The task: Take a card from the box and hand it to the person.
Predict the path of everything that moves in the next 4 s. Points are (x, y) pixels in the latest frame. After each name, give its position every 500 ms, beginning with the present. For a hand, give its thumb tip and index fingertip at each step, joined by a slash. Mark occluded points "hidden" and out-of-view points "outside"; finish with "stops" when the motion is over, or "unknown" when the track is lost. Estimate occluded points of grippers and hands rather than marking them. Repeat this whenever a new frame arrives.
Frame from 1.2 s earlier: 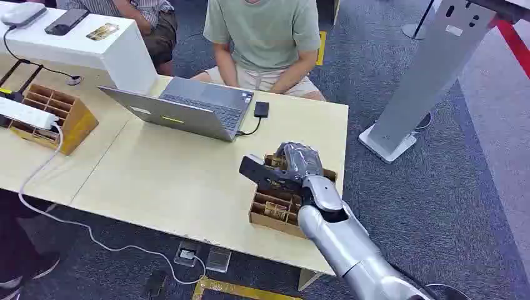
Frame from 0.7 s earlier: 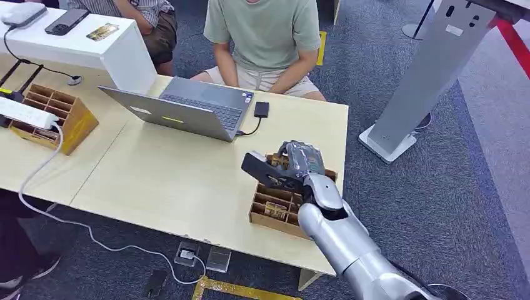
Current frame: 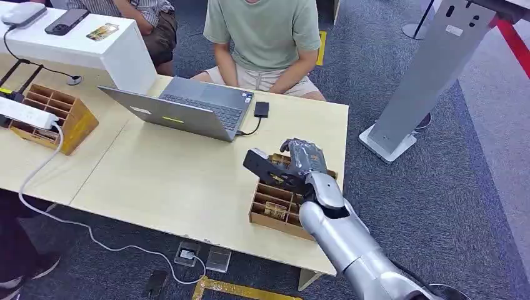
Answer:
gold printed card: (280, 162) (280, 162) (280, 163) (281, 165) (279, 161) (278, 148) (291, 127) (304, 107) (314, 90)
robot hand: (286, 165)/(281, 151) (286, 165)/(283, 153) (282, 168)/(281, 158) (282, 168)/(281, 159) (281, 164)/(280, 155) (280, 151)/(279, 142) (293, 133)/(293, 123) (305, 115)/(307, 104) (316, 101)/(319, 89)
human hand: outside outside outside outside outside (259, 80)/(257, 91) (269, 84)/(272, 96) (279, 89)/(288, 102) (287, 93)/(300, 106)

